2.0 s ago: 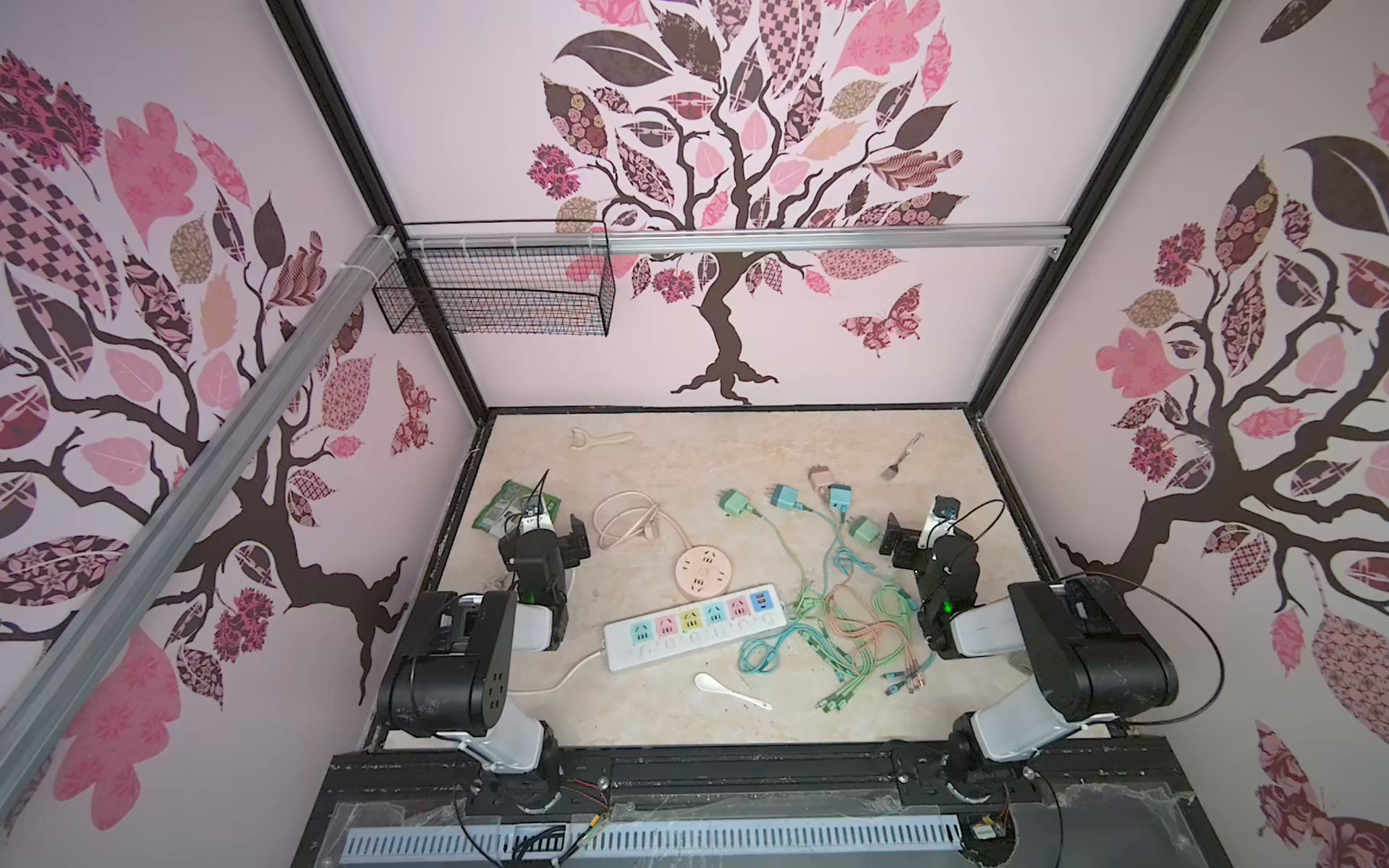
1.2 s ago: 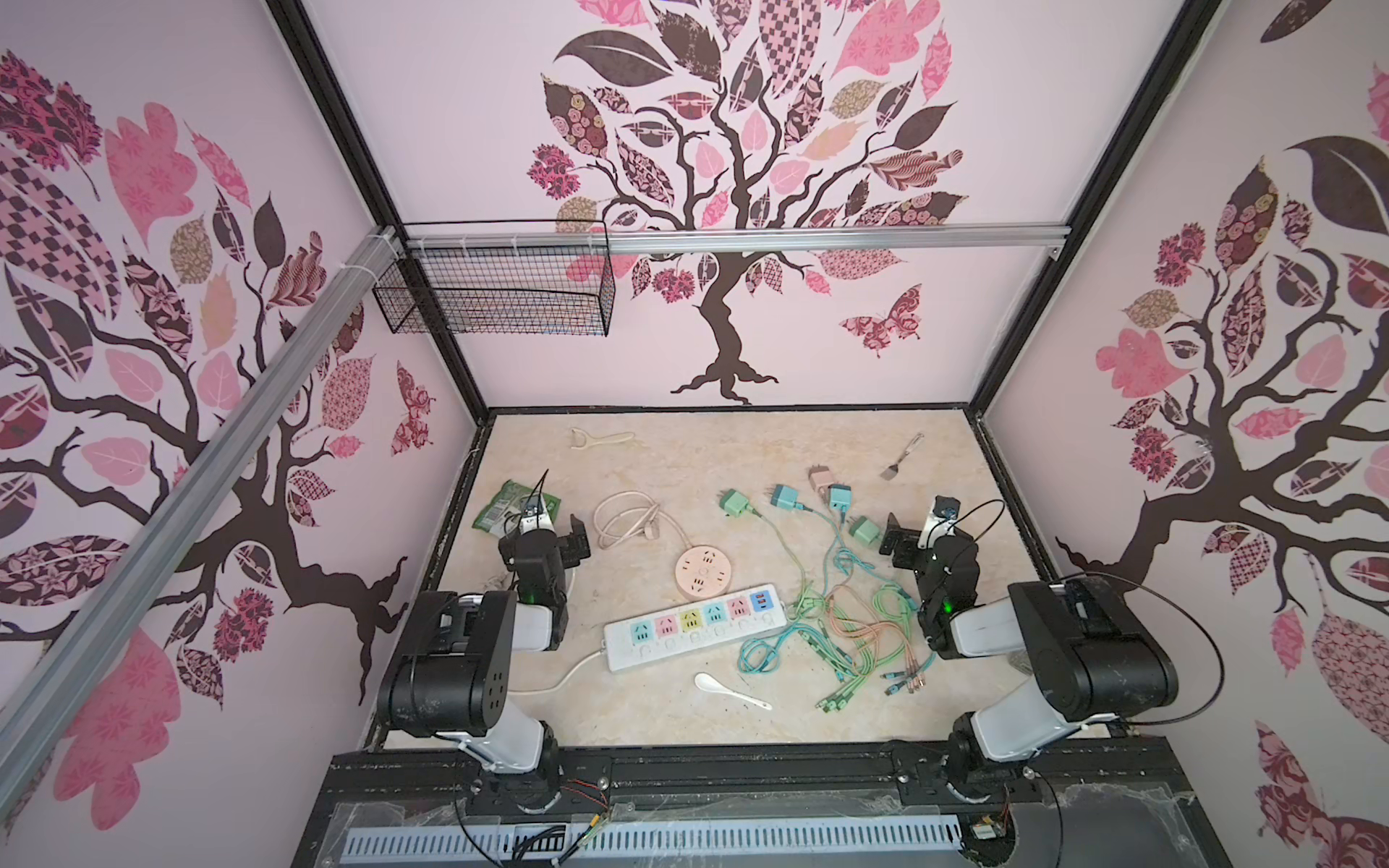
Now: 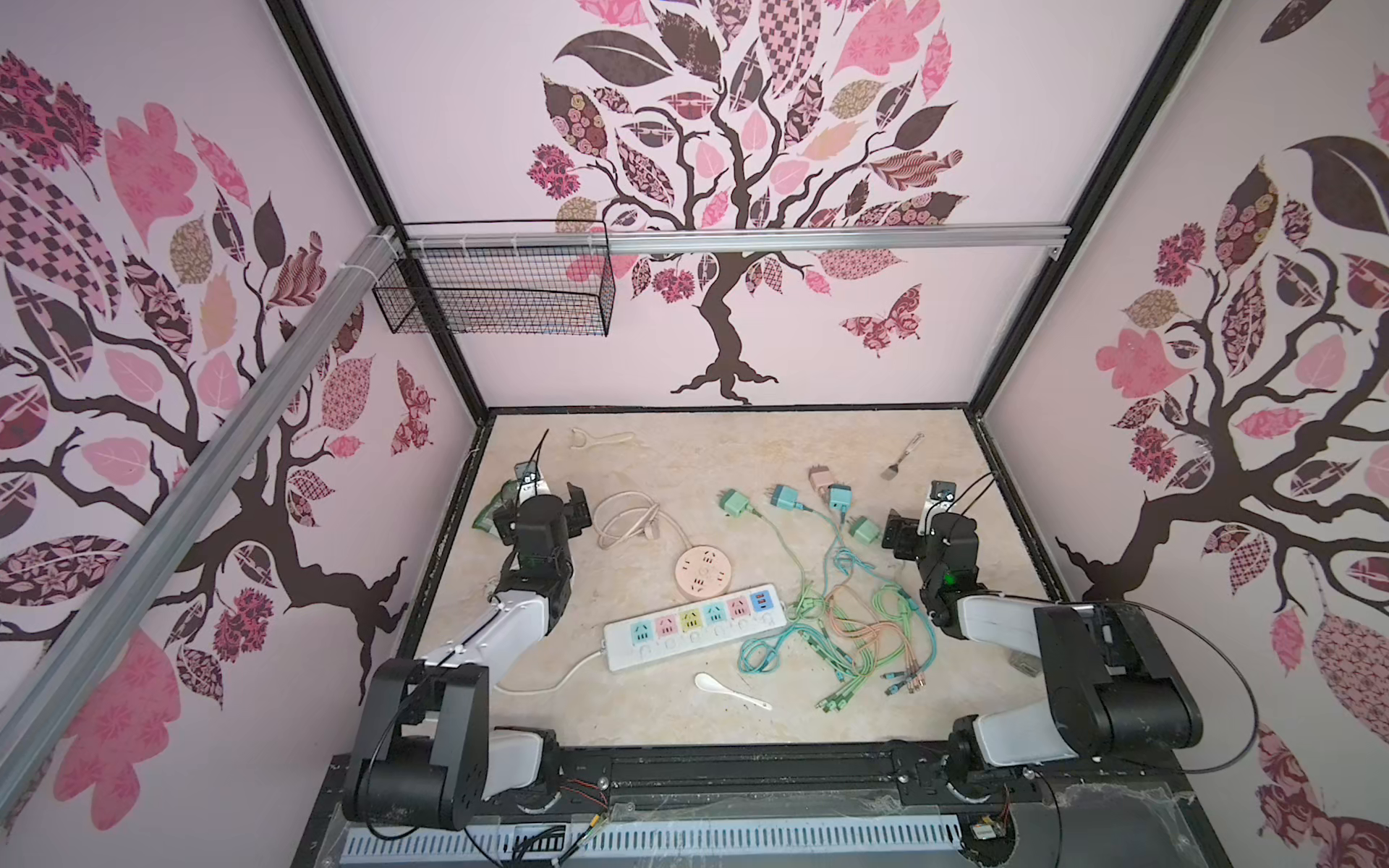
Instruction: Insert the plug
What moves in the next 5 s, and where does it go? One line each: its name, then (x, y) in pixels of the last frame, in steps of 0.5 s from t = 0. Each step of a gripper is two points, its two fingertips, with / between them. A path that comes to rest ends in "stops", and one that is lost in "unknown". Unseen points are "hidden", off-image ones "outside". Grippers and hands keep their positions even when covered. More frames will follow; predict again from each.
teal charger plug: (786, 497) (786, 497) (786, 497) (786, 497) (786, 497) (784, 497) (784, 497) (782, 495) (784, 487) (789, 476) (795, 464)
robot's left gripper: (512, 500)/(567, 484) (513, 486)/(572, 470) (539, 518)/(596, 506) (551, 527)/(606, 514) (552, 537)/(606, 524) (551, 543)/(605, 530) (550, 544)/(605, 531) (550, 544)/(604, 531) (550, 544)/(604, 531) (553, 546)/(607, 532) (578, 546)/(626, 530)
robot's right gripper: (892, 512)/(941, 518) (887, 493)/(933, 496) (866, 468)/(904, 462) (812, 472)/(838, 459) (790, 481)/(809, 469) (778, 504)/(798, 490) (779, 511)/(800, 497) (779, 508)/(800, 492) (776, 501)/(791, 490) (780, 509)/(794, 500) (789, 475)/(805, 465)

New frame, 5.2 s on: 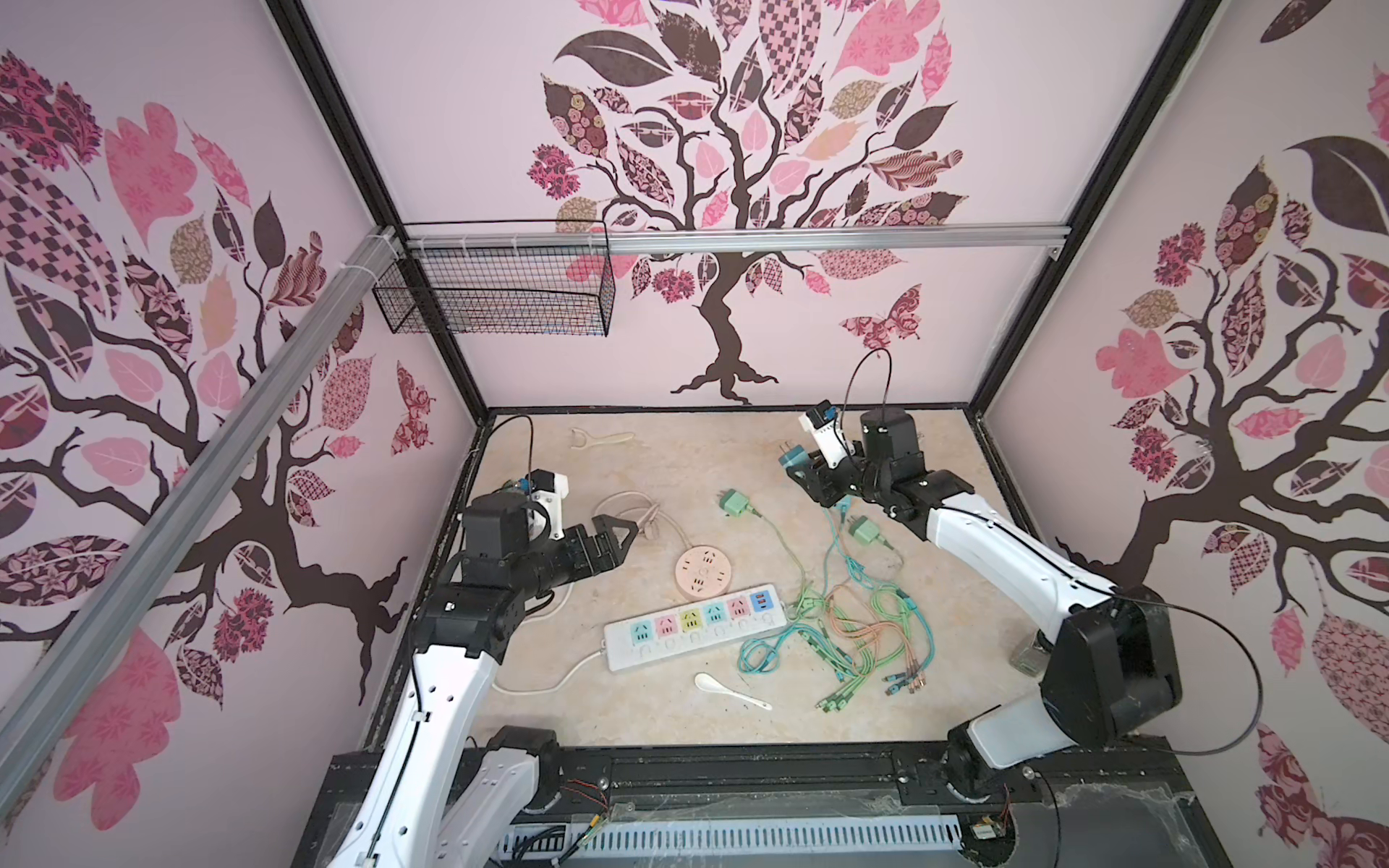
teal charger plug: (796, 460) (774, 483) (751, 505) (728, 525) (723, 533) (725, 531) (728, 526) (732, 513) (746, 506) (760, 499) (767, 495)
robot's left gripper: (591, 543)/(635, 528) (626, 528)/(657, 514) (670, 523)/(695, 516) (678, 524)/(697, 518) (694, 535)/(710, 530) (705, 539)/(715, 536) (707, 538)/(715, 535) (711, 513)/(719, 512) (725, 498)/(730, 500) (739, 493)/(744, 499) (752, 499)/(758, 508)
robot's right gripper: (788, 472)/(804, 460) (780, 485)/(795, 470) (747, 519)/(758, 498) (717, 548)/(727, 524) (713, 552)/(723, 527) (711, 552)/(722, 526) (714, 550)/(725, 525) (765, 535)/(780, 505) (755, 541)/(758, 526) (764, 529)/(761, 516) (769, 510)/(763, 503)

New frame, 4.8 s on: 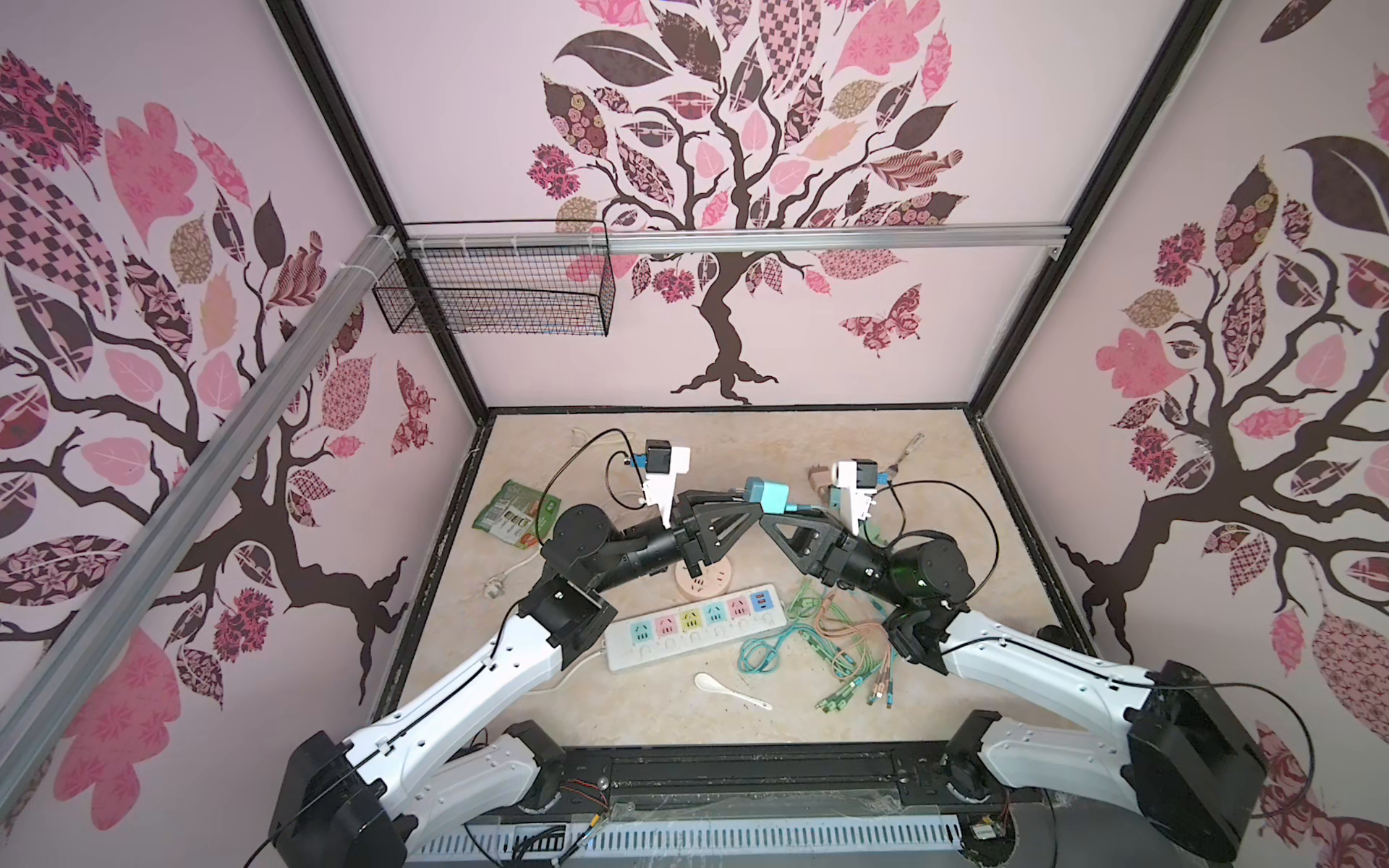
teal charger plug: (768, 495) (766, 495) (762, 493) (757, 491) (757, 471) (781, 443) (805, 412) (820, 378) (783, 420) (743, 446) (722, 467)
robot's left gripper: (753, 499)/(758, 508) (753, 498)/(758, 507) (750, 499)/(756, 508) (717, 504)/(735, 523) (663, 542)/(688, 552) (635, 574)/(667, 572) (617, 583)/(648, 577) (617, 600)/(649, 593) (595, 611)/(629, 600) (629, 585)/(659, 575) (648, 574)/(673, 565)
robot's right gripper: (763, 517)/(758, 509) (772, 506)/(766, 499) (768, 506)/(764, 500) (758, 504)/(759, 498) (757, 483)/(764, 476) (785, 456)/(797, 447) (797, 432)/(812, 423) (829, 383)/(846, 373) (783, 433)/(796, 421) (744, 453)/(754, 442) (724, 474)/(733, 464)

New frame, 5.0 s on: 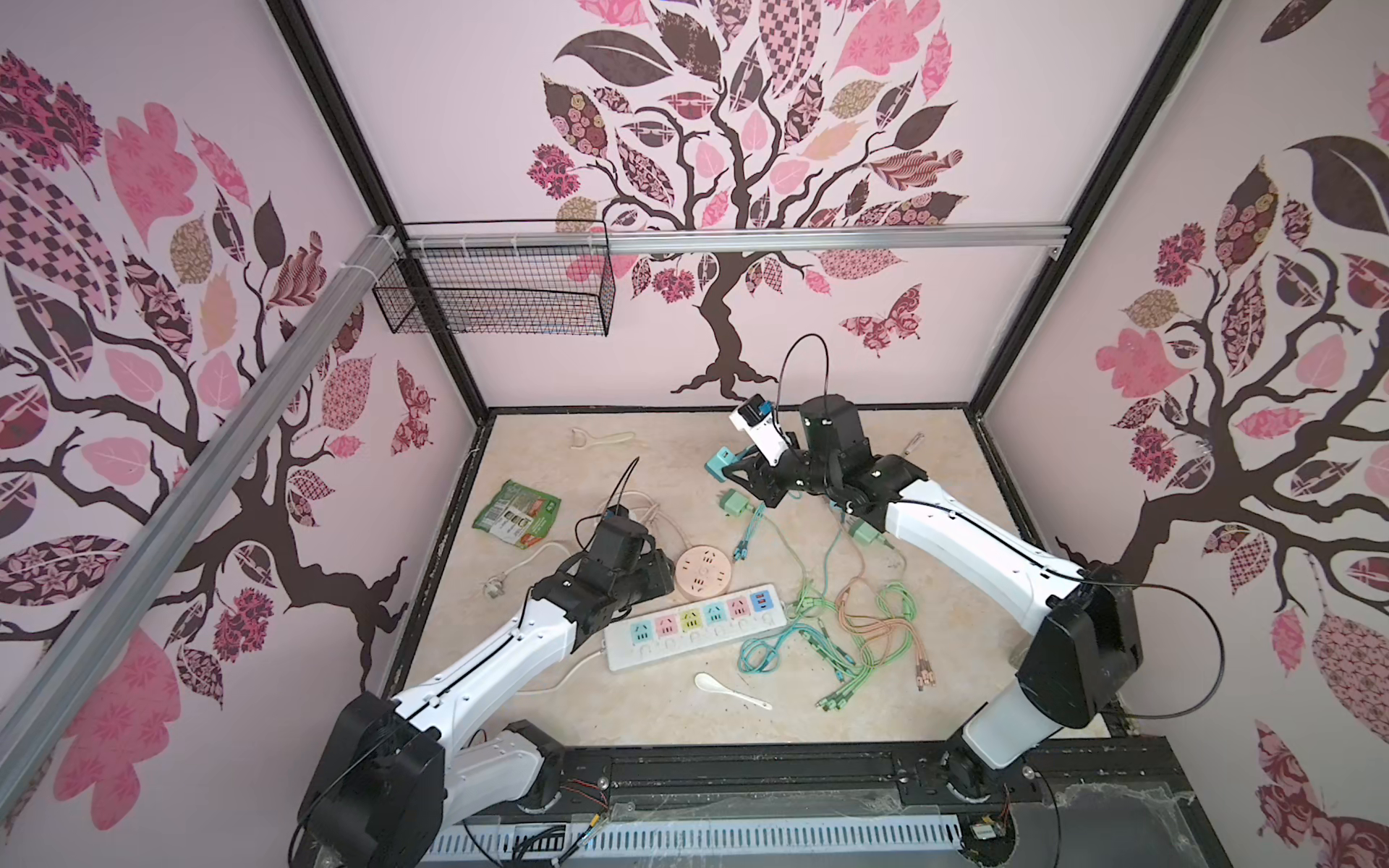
teal charger plug: (723, 464) (718, 499) (714, 524) (714, 541) stops
robot's left gripper: (647, 574)/(673, 566) (660, 573)/(677, 567) (666, 576)/(679, 571) (672, 577)/(682, 573) (674, 575)/(682, 572) (675, 573)/(682, 570) (674, 572)/(681, 569) (673, 572)/(680, 569) (671, 571)/(678, 568) (667, 570)/(673, 567) (662, 564)/(669, 560)
robot's right gripper: (725, 471)/(734, 461) (718, 506)/(727, 497) (712, 532)/(720, 523) (714, 547)/(721, 538) stops

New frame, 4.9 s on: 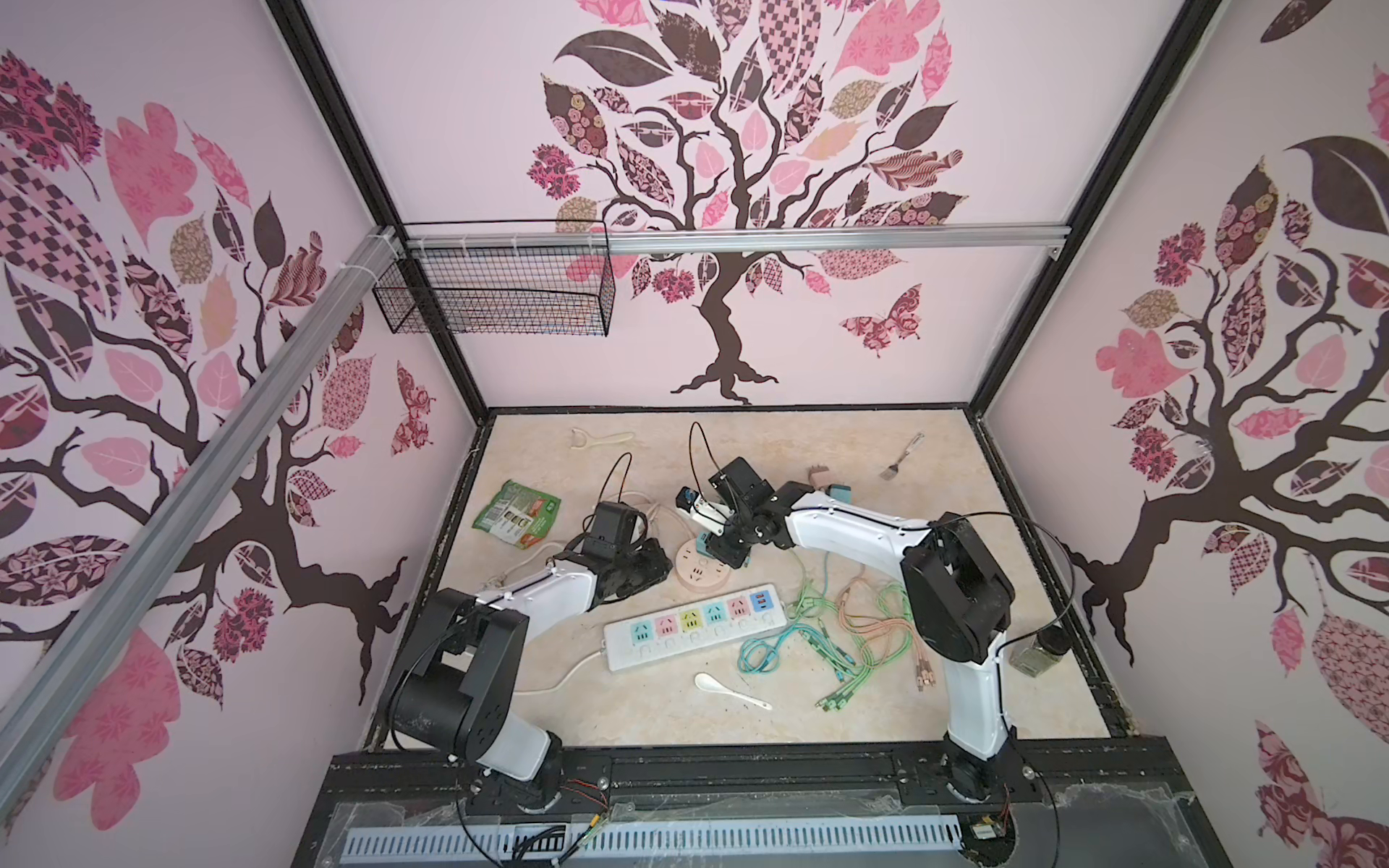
robot's left gripper: (664, 566)/(671, 562) (633, 548)/(643, 542) (627, 557)/(642, 547) (624, 558)/(640, 547) (625, 560)/(641, 549) (624, 560)/(640, 549) (623, 560)/(640, 549) (618, 564)/(641, 550) stops
robot's right gripper: (714, 552)/(720, 541) (715, 555)/(721, 543) (713, 551)/(720, 540) (716, 553)/(724, 541) (725, 580)/(740, 562) (722, 595)/(739, 577) (712, 594)/(725, 576) (759, 544)/(779, 532) (838, 513)/(871, 507) (854, 531)/(885, 523) (857, 544)/(885, 535)

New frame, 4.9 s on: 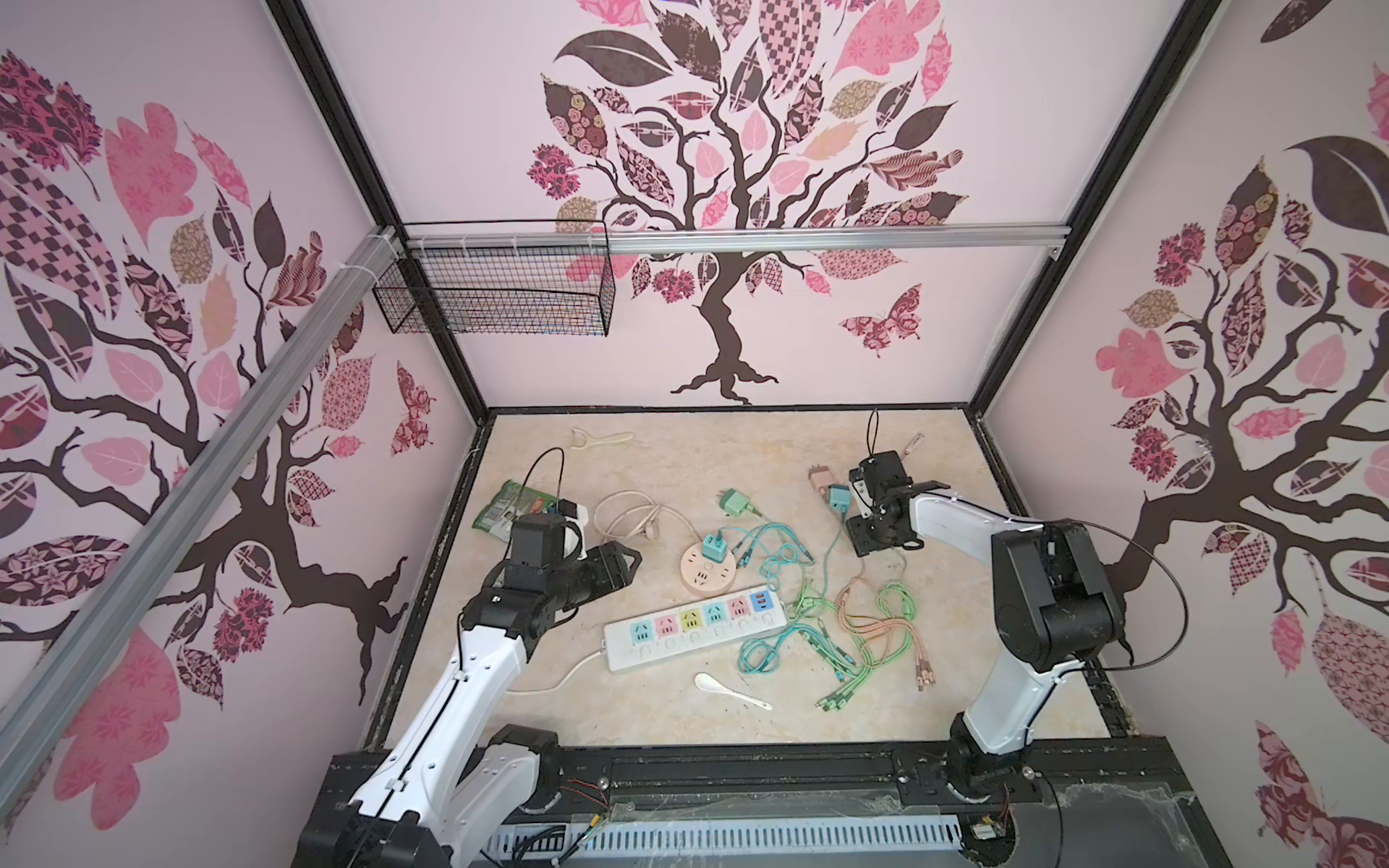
green charger plug: (866, 532) (866, 532) (862, 526) (864, 523) (886, 474) (914, 414) (909, 376) (907, 352) (854, 415) (797, 480) (749, 517)
robot's left gripper: (609, 570)/(639, 556) (608, 569)/(638, 556) (606, 569)/(636, 556) (605, 570)/(635, 556) (605, 569)/(635, 556) (606, 569)/(636, 556) (610, 568)/(639, 554) (614, 567)/(642, 553) (630, 547)/(657, 535) (678, 520)/(700, 515) (697, 529)/(715, 522)
robot's right gripper: (856, 543)/(885, 534) (860, 539)/(888, 532) (856, 536)/(882, 529) (859, 533)/(879, 529) (878, 486)/(900, 482) (906, 422)/(932, 418) (900, 385)/(929, 377) (905, 361)/(935, 350) (839, 435)/(862, 422) (790, 499)/(807, 482) (744, 539)/(758, 518)

